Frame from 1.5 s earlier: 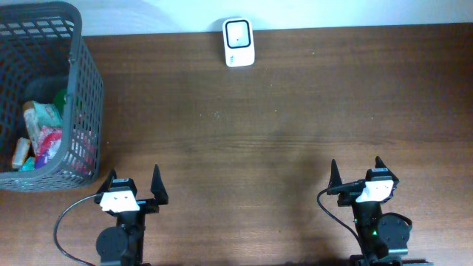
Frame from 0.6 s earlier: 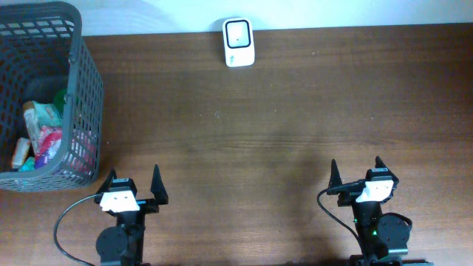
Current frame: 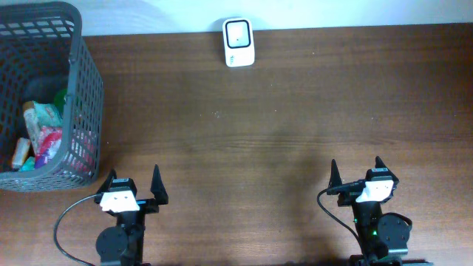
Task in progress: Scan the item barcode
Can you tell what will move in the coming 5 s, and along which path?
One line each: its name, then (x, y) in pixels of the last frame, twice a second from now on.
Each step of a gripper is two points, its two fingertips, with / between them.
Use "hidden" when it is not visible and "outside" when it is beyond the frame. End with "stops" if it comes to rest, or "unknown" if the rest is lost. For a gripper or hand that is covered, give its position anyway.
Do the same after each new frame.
red and purple packet: (64, 149) (64, 149) (64, 149) (64, 149) (64, 149) (61, 145) (87, 138) (164, 133) (242, 128) (249, 128) (243, 129)
left gripper: (113, 169)/(157, 164) (74, 151)/(135, 151) (34, 133)/(114, 137) outside outside (42, 124)/(47, 139) (70, 122)/(72, 132) (152, 115)/(152, 125) (233, 109)/(231, 117) (144, 50)/(147, 67) (57, 43)/(66, 62)

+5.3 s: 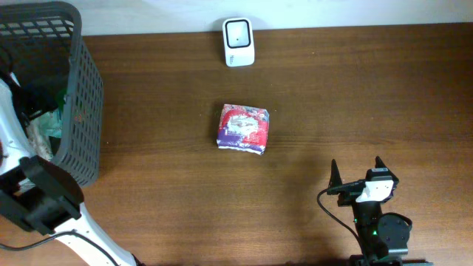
teal wipes pouch: (50, 119) (50, 119) (50, 120) (13, 35) (125, 89) (215, 132) stops
white tube with gold cap: (35, 134) (35, 134) hidden (35, 134) (35, 134) (35, 134) hidden (35, 134) (35, 134) (32, 119) (28, 96)
left gripper: (46, 98)/(56, 109) (52, 105)/(58, 118) (50, 117)/(55, 123) (2, 43)/(9, 53) (122, 87)/(122, 97) (200, 106)/(196, 119) (111, 28)/(118, 58) (49, 92)/(38, 108) (43, 126)/(28, 135) (39, 113)/(27, 122) (31, 91)/(23, 100)

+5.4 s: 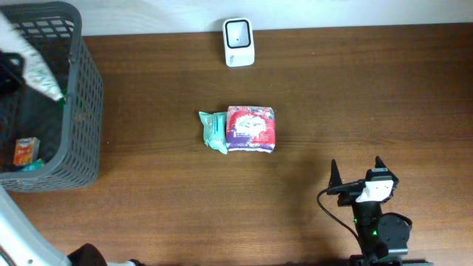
white tube with gold cap: (28, 58) (151, 82) (186, 112) (189, 123) (189, 127) stops
small teal tissue pack: (33, 167) (33, 167) (33, 167) (33, 167) (33, 167) hidden hidden hidden (24, 50) (155, 62) (284, 87)
left gripper: (23, 58)/(18, 74) (155, 80)/(147, 88) (192, 108)/(181, 111) (108, 63)/(111, 82) (42, 48)/(51, 75) (41, 103)/(40, 122) (40, 158)/(28, 168) (39, 113)/(24, 121) (37, 68)/(20, 74) (163, 62)/(148, 74) (289, 80)/(277, 98)

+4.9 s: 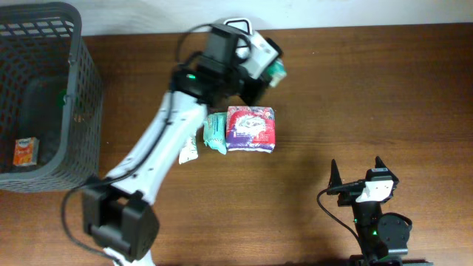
small teal tissue pack: (274, 72) (306, 121) (297, 124) stops
small orange tissue pack: (26, 151) (26, 151) (26, 151) (26, 151) (26, 151) hidden hidden hidden (182, 36) (218, 64) (287, 115)
left gripper: (278, 65)/(266, 83) (311, 107)/(299, 126) (290, 45)/(281, 88) (133, 69)/(135, 102) (25, 96)/(31, 118) (33, 119)/(27, 134) (41, 143)/(24, 150) (66, 125)/(51, 132) (145, 63)/(136, 72) (220, 61)/(213, 71) (293, 112)/(284, 120)

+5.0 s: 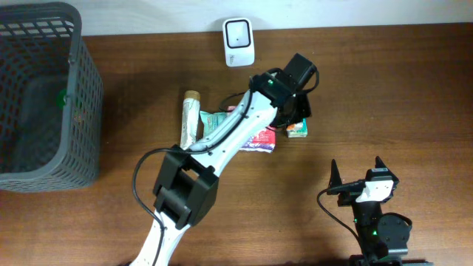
jar with green lid: (69, 103) (69, 103) (69, 103) (69, 103) (69, 103) (69, 103) (65, 108) (57, 116) (55, 116) stops
left gripper: (298, 115)/(288, 123) (238, 93)/(232, 102) (81, 13)/(96, 34) (73, 39)/(81, 61) (65, 66)/(67, 89) (64, 82)/(56, 101) (67, 89)/(53, 102) (67, 99)/(49, 110) (65, 99)/(47, 111) (60, 90)/(39, 107) (62, 101)/(40, 115)

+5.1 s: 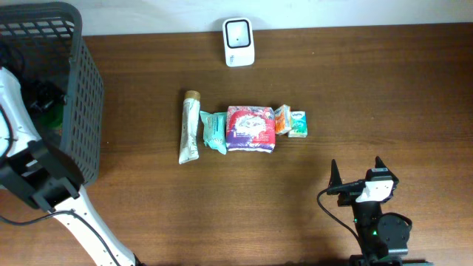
red and purple packet: (251, 129) (251, 129) (251, 129) (251, 129) (251, 129) (251, 129) (251, 129) (251, 129) (251, 127) (251, 122) (252, 117)
jar with green lid: (52, 118) (52, 119) (39, 101) (16, 75) (97, 36) (177, 82) (223, 135) (233, 156) (240, 155) (238, 148) (235, 141)
left gripper: (63, 104)/(41, 117) (63, 106)/(41, 117) (47, 89)/(26, 103) (22, 65)/(7, 81) (93, 25)/(88, 51) (180, 73)/(164, 87) (233, 128)/(209, 130) (245, 150)/(220, 149) (241, 140)/(221, 143) (213, 111)/(203, 125) (184, 82)/(185, 106)

